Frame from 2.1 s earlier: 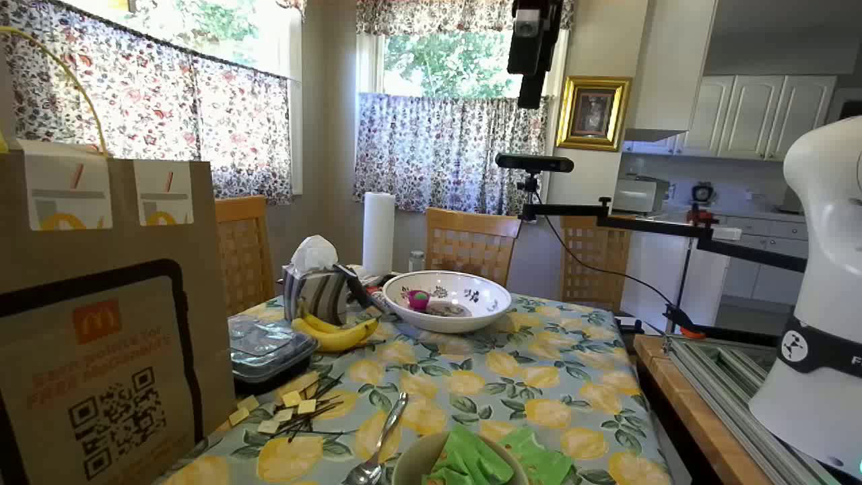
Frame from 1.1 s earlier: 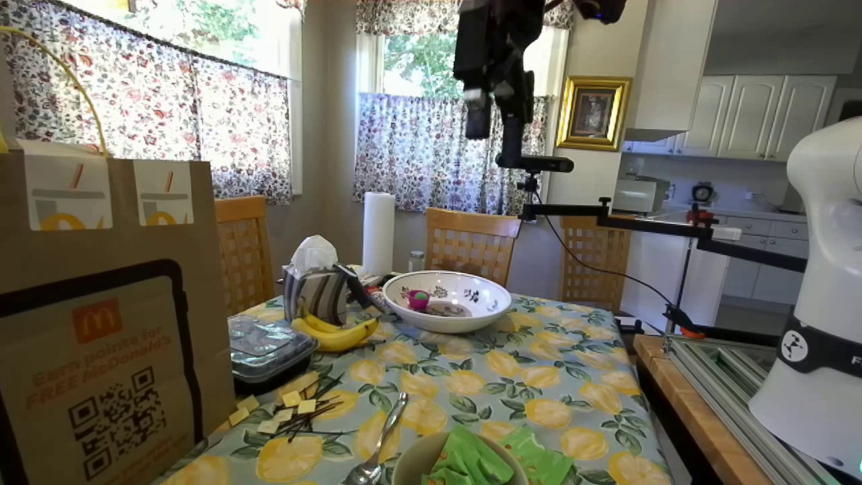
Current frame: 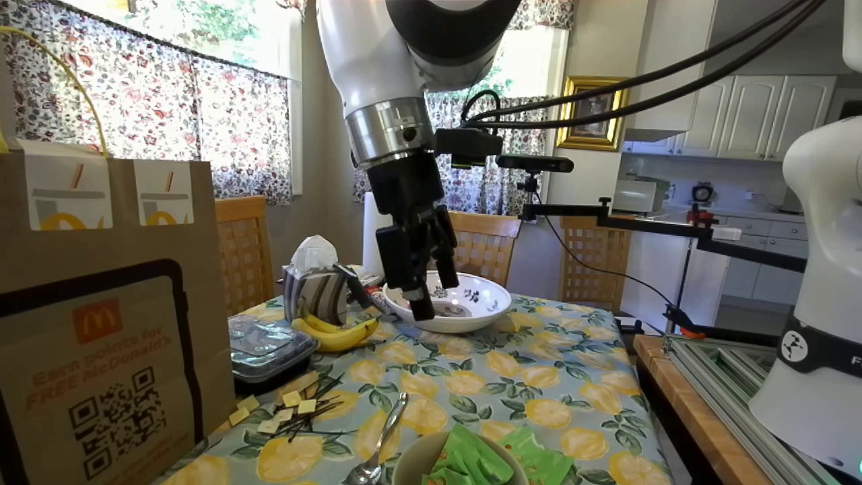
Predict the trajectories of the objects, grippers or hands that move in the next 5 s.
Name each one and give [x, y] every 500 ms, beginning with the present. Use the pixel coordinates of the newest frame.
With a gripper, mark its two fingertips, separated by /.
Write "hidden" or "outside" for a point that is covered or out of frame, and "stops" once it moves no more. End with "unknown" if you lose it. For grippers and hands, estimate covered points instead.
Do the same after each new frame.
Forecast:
gripper: [449, 287]/[426, 317] [456, 325]/[436, 365] [459, 398]/[443, 462] [440, 426]/outside [435, 439]/outside [447, 443]/outside [444, 430]/outside [442, 435]/outside [452, 453]/outside [451, 474]/outside [438, 462]/[438, 464]

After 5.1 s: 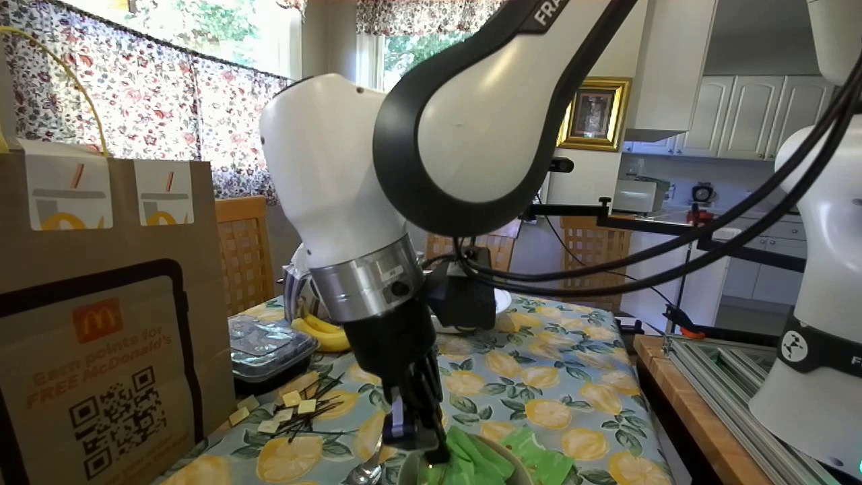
crumpled green packet: [469, 463] [475, 417] [490, 372] [486, 382] stops
gripper: [438, 454]/[438, 456] [456, 377]/[455, 378] [487, 341]/[487, 342] [481, 332]/[474, 341] [472, 319]/[458, 347] [469, 308]/[457, 343] [447, 309]/[427, 339] [439, 314]/[415, 342] [431, 334]/[394, 356] [413, 371]/[370, 396] [415, 374]/[366, 391]

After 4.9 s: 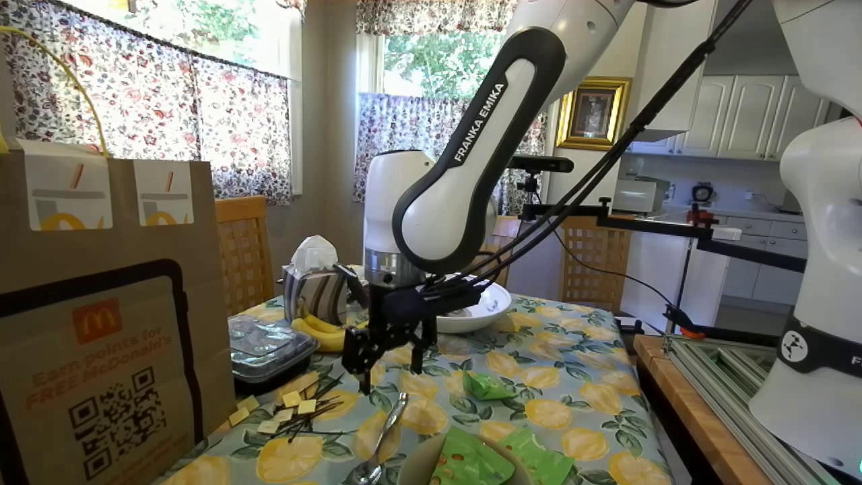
metal spoon: [379, 446] [379, 446] [379, 446] [379, 447] [379, 444] [380, 420] [396, 397] [405, 393] [411, 404] stops
gripper: [414, 371]/[368, 391] [413, 386]/[360, 401] [412, 412]/[359, 431] [387, 429]/[363, 437] [375, 433]/[366, 436] [374, 411]/[365, 414] [388, 376]/[379, 378] [394, 364]/[385, 367] [396, 374]/[388, 379] stops

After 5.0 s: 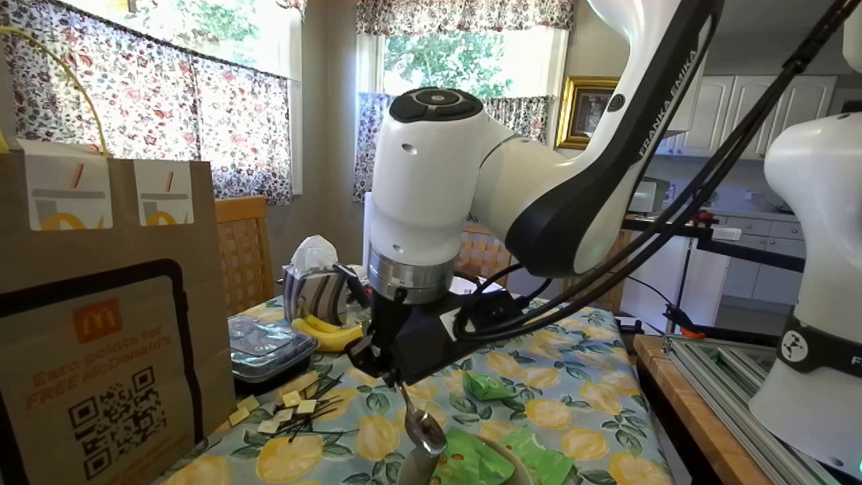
metal spoon: [411, 404] [407, 418] [411, 431] [413, 440] [410, 445] [405, 449] [397, 451] [397, 442] [404, 426] [410, 412] [414, 406]
gripper: [396, 375]/[387, 379] [392, 386]/[383, 390] [400, 397]/[391, 402] [404, 412]/[395, 418] [403, 420]/[394, 426] [399, 429]/[389, 435] [386, 442]/[376, 448] [389, 449]/[379, 455] [396, 426]/[387, 432] [394, 380]/[385, 384] [400, 365]/[391, 369]

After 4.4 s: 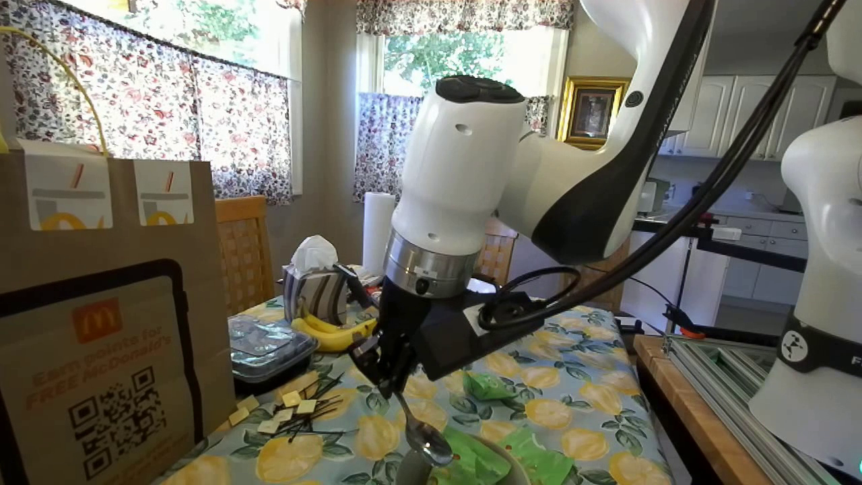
metal spoon: [409, 414] [413, 408] [417, 401] [419, 400] [420, 406] [417, 417] [411, 430] [406, 439] [404, 444] [402, 449] [402, 452]
gripper: [392, 388]/[383, 393] [398, 367]/[390, 372] [406, 365]/[397, 369] [410, 374]/[401, 378] [411, 382]/[403, 386] [407, 391]/[398, 396] [399, 405]/[390, 410] [396, 416]/[387, 421] [394, 423]/[384, 428] [392, 429]/[382, 435] [392, 431]/[383, 437]

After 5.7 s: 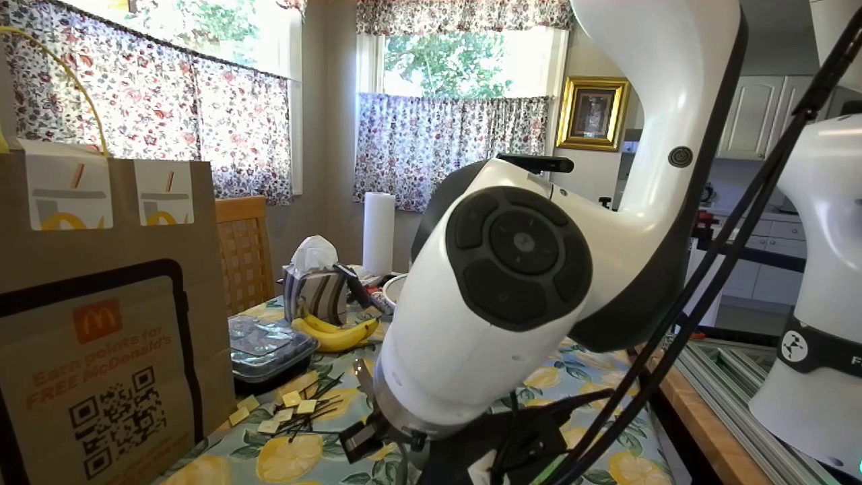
metal spoon: [403, 450] [403, 461] [403, 469] [398, 470] [388, 474] [388, 472] [394, 468] [406, 448] [414, 422] [418, 401] [421, 379]
gripper: [392, 428]/[382, 434] [396, 432]/[386, 439] [397, 443]/[387, 450] [393, 445]/[384, 452] [381, 453]/[371, 460] [379, 455]/[370, 463] [386, 455]/[376, 463] [399, 446]/[389, 454] [413, 404]/[403, 409] [416, 339]/[407, 338] [426, 338]/[418, 336]

